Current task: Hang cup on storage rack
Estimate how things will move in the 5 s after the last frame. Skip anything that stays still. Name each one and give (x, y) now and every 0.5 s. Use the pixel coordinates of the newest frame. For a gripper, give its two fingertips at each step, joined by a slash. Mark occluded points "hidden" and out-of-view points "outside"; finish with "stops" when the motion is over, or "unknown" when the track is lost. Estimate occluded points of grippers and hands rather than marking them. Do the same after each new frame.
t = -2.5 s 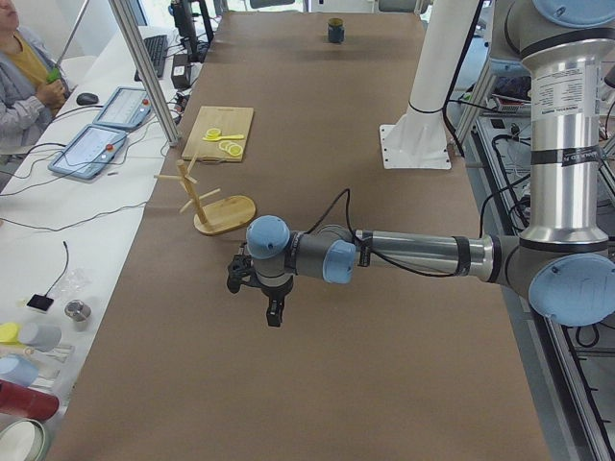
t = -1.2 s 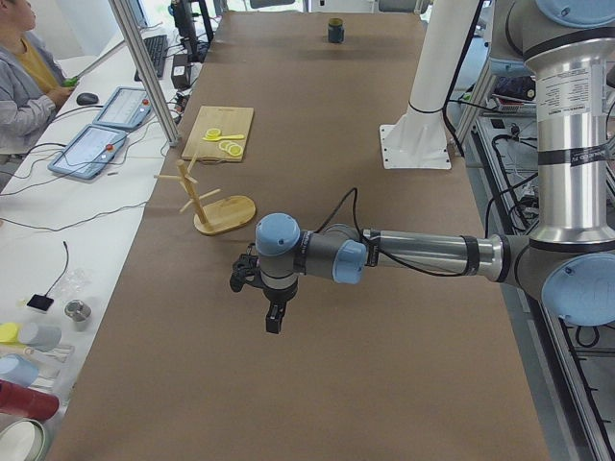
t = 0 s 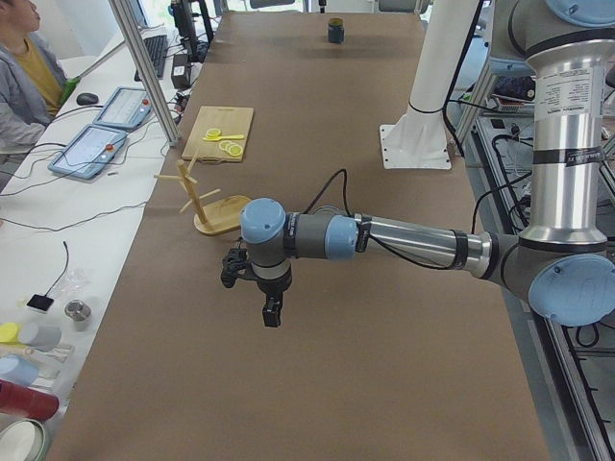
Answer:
dark teal cup: (335, 31) (335, 31) (335, 31) (335, 31) (335, 31) (334, 31) (329, 31) (325, 32) (316, 40) (308, 52) (308, 80)
robot's left gripper: (276, 323)/(283, 291) (275, 320)/(283, 288) (276, 317)/(284, 285) (276, 317)/(284, 285) (276, 317)/(284, 285) (277, 316)/(284, 284) (280, 315)/(286, 282) (278, 307)/(285, 274) (270, 297)/(280, 265) (266, 290)/(277, 259) (264, 288)/(276, 257)
robot's right gripper: (323, 15)/(325, 9) (323, 16)/(325, 11) (327, 17)/(329, 10) (335, 21)/(336, 14) (335, 24)/(336, 18) (336, 26)/(337, 20) (336, 26)/(336, 24) (328, 26)/(328, 26) (313, 31)/(313, 31) (306, 45)/(306, 45) (303, 71)/(303, 71)

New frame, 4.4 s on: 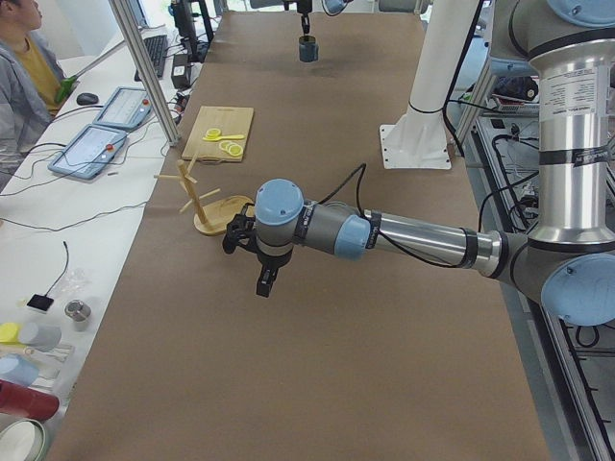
dark teal cup: (307, 49) (308, 77) (310, 102) (314, 120) (314, 130) hidden hidden hidden hidden hidden (312, 137)
robot's left gripper: (266, 291)/(277, 260) (264, 288)/(276, 257) (262, 286)/(275, 256) (260, 279)/(274, 250) (261, 254)/(276, 227) (264, 215)/(280, 191) (268, 176)/(286, 157) (281, 157)/(301, 143) (297, 153)/(316, 142) (309, 152)/(327, 143) (317, 148)/(334, 138)
robot's right gripper: (306, 43)/(306, 43) (302, 67)/(302, 67) (309, 96)/(309, 96) (311, 112)/(310, 112) (309, 123)/(309, 123) (311, 126)/(311, 123) (308, 119)/(308, 110) (299, 101)/(299, 92) (295, 96)/(294, 87) stops

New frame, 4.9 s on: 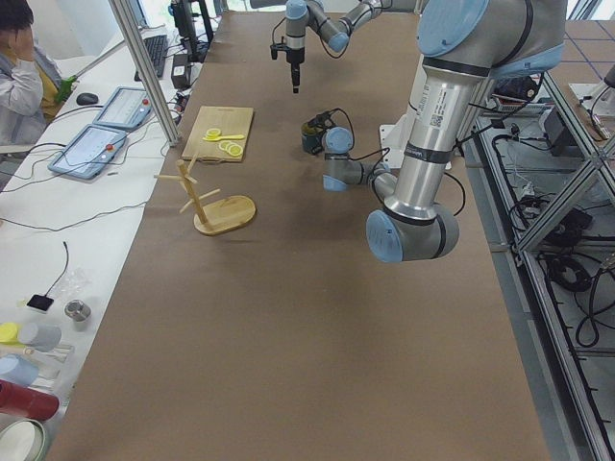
dark teal cup: (312, 137) (312, 137) (312, 137) (312, 137) (310, 136) (300, 128) (289, 120) (269, 120) (251, 121) (235, 121) (229, 124)
robot's left gripper: (316, 149)/(333, 139) (315, 147)/(332, 138) (313, 147)/(328, 138) (313, 147)/(325, 140) (316, 144)/(321, 141) (316, 137)/(320, 134) (300, 128)/(303, 124) (283, 126)/(286, 122) (267, 129)/(269, 123) (253, 123)/(253, 117) (249, 128)/(248, 122)
robot's right gripper: (294, 94)/(294, 85) (294, 94)/(293, 85) (295, 94)/(294, 85) (295, 94)/(294, 85) (295, 93)/(295, 84) (294, 85)/(293, 76) (297, 68)/(296, 59) (302, 60)/(300, 51) stops

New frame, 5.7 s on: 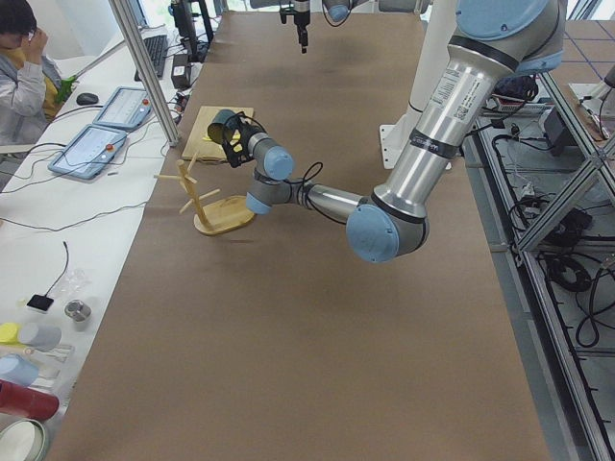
dark teal cup: (222, 127) (214, 128) (206, 129) (206, 136) (204, 141) (199, 143) (200, 150) (201, 156) (200, 159) stops
robot's left gripper: (237, 124)/(235, 119) (226, 123)/(223, 118) (219, 127)/(216, 123) (220, 134)/(217, 130) (218, 140)/(215, 136) (214, 141)/(211, 138) (216, 151)/(213, 147) (216, 154)/(213, 151) (211, 156)/(208, 153) stops

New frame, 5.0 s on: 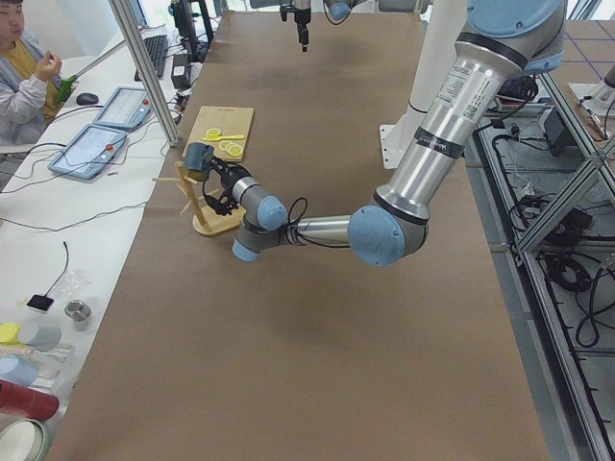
robot's left gripper: (213, 160)/(204, 152) (212, 161)/(202, 152) (215, 167)/(202, 155) (219, 183)/(208, 166) (208, 208)/(205, 183) (194, 237)/(199, 210) (179, 275)/(191, 248) (187, 295)/(198, 267) (215, 301)/(221, 270) (241, 325)/(248, 293) (265, 335)/(272, 300)
robot's right gripper: (304, 53)/(301, 45) (304, 52)/(301, 44) (305, 52)/(302, 44) (304, 49)/(301, 41) (300, 42)/(298, 34) (298, 36)/(297, 28) (294, 27)/(295, 18) (297, 17)/(298, 8) (302, 17)/(303, 9) stops

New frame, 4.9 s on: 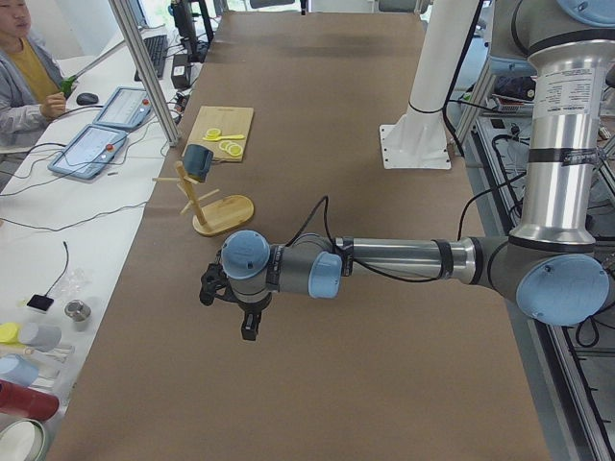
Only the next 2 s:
robot's left gripper: (254, 332)/(262, 297) (281, 346)/(287, 311) (281, 352)/(287, 317) (285, 349)/(289, 314) (280, 344)/(285, 309)

